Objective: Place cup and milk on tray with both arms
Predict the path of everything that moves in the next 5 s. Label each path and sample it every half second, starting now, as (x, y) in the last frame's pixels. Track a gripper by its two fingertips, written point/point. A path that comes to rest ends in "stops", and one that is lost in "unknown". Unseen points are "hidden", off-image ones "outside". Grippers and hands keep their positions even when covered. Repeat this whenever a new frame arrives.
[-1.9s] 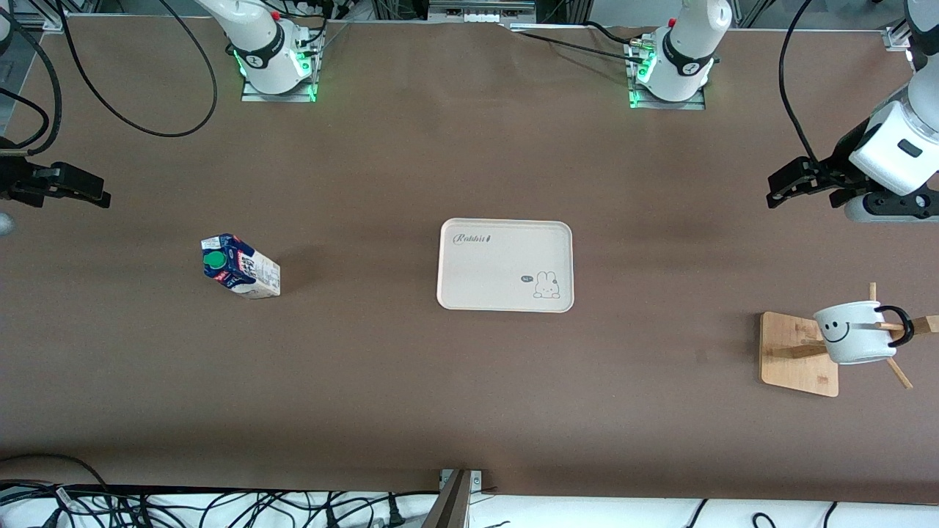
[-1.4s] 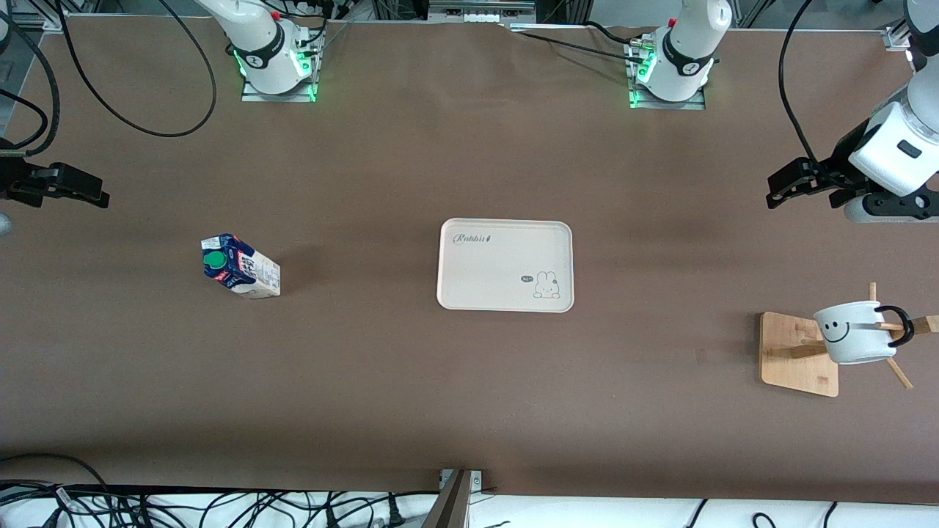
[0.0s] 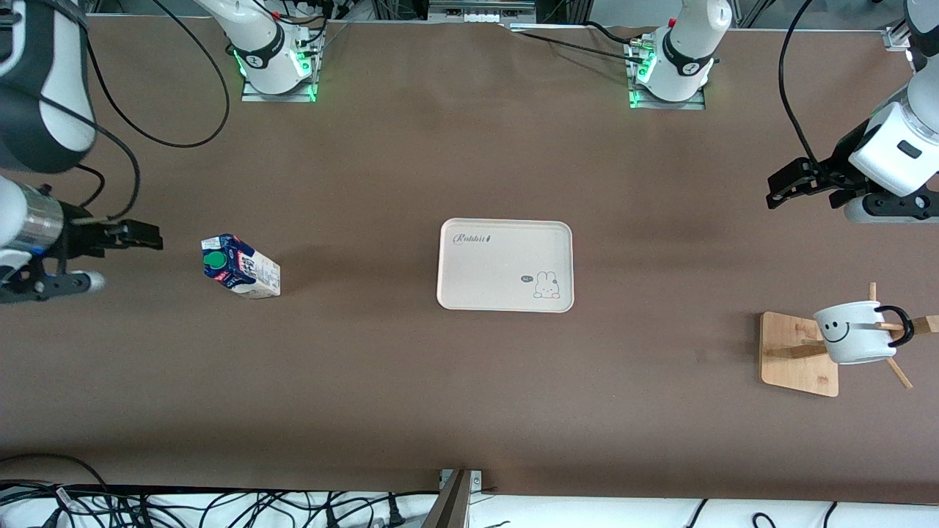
robot's left gripper: (770, 203)/(828, 203) (770, 203)/(828, 203) (770, 203)/(828, 203) (770, 203)/(828, 203) (770, 203)/(828, 203) (770, 204)/(828, 204) (771, 207)/(828, 206) (774, 237)/(830, 236) (774, 253)/(823, 248) (770, 256)/(815, 250) (768, 250)/(815, 245)
robot's right gripper: (106, 252)/(160, 245) (152, 274)/(201, 266) (172, 278)/(218, 269) (180, 279)/(224, 270) (193, 274)/(237, 265) (200, 266)/(242, 258) (201, 260)/(242, 250) (211, 259)/(238, 252) (214, 259)/(232, 254) (207, 258)/(224, 253) (226, 246)/(243, 240)

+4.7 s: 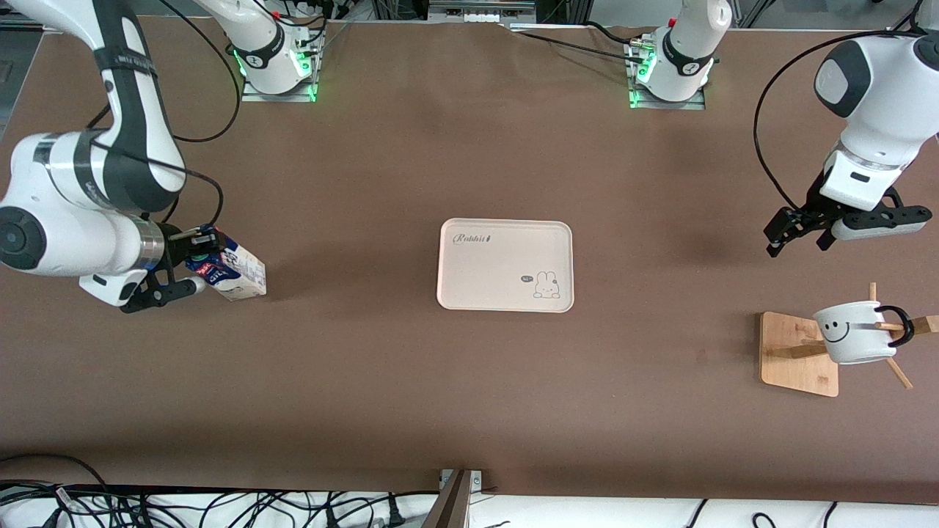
blue and white milk carton: (227, 265) (277, 261) (366, 236) (416, 212) (440, 227) (460, 248) (470, 253) (477, 256) (470, 252) stops
robot's left gripper: (772, 254)/(818, 248) (767, 253)/(814, 248) (755, 263)/(801, 260) (749, 274)/(797, 274) (766, 285)/(816, 285) (780, 297)/(833, 297) (790, 313)/(847, 316) (785, 315)/(841, 319) (779, 313)/(834, 316) (795, 314)/(851, 315) (804, 314)/(859, 314)
robot's right gripper: (204, 252)/(221, 247) (250, 245)/(267, 241) (347, 212)/(365, 209) (411, 178)/(429, 175) (426, 198)/(444, 194) (454, 217)/(472, 213) (467, 217)/(484, 213) (467, 234)/(484, 231) (459, 240)/(475, 237) (453, 238)/(477, 235) (443, 240)/(486, 234)

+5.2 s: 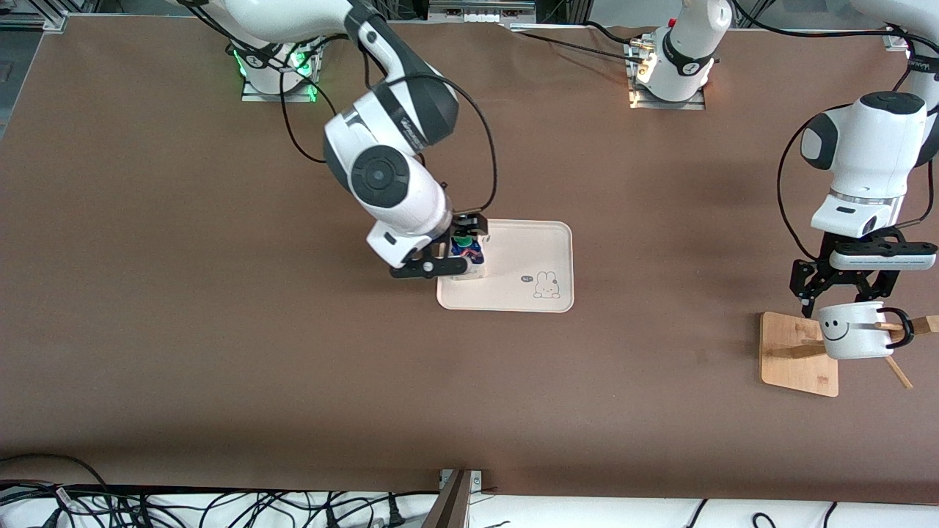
white smiley mug: (860, 330) (861, 333) (864, 335) (866, 337) (838, 337) (789, 336) (741, 336) (669, 317) (596, 295) hidden hidden
robot's left gripper: (808, 316)/(856, 316) (816, 319)/(853, 320) (821, 321)/(847, 321) (829, 322)/(833, 322) (826, 322)/(831, 322) (798, 324)/(803, 325) (722, 318)/(726, 319) (648, 280)/(652, 281) (584, 263)/(588, 264) (542, 246)/(546, 247) (537, 236)/(540, 237)
robot's right gripper: (428, 238)/(474, 235) (323, 234)/(374, 239) (198, 237)/(255, 246) (51, 245)/(109, 265) (32, 247)/(98, 255) (26, 252)/(95, 255) (23, 252)/(88, 258) (39, 237)/(99, 243) (60, 221)/(118, 226) (62, 223)/(121, 221) (64, 221)/(124, 219)

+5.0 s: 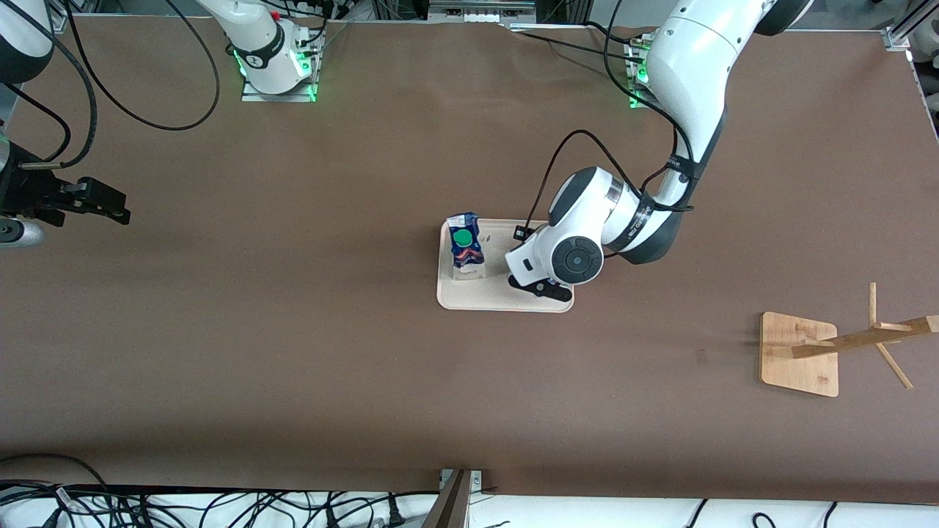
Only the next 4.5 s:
robot's left gripper: (537, 236)/(540, 237) (533, 233)/(536, 234) (534, 235)/(537, 236) (526, 235)/(537, 237) (524, 238)/(545, 241) (539, 251)/(581, 255) (654, 253)/(703, 250) (748, 206)/(803, 199) (747, 200)/(800, 194) (752, 199)/(806, 193)

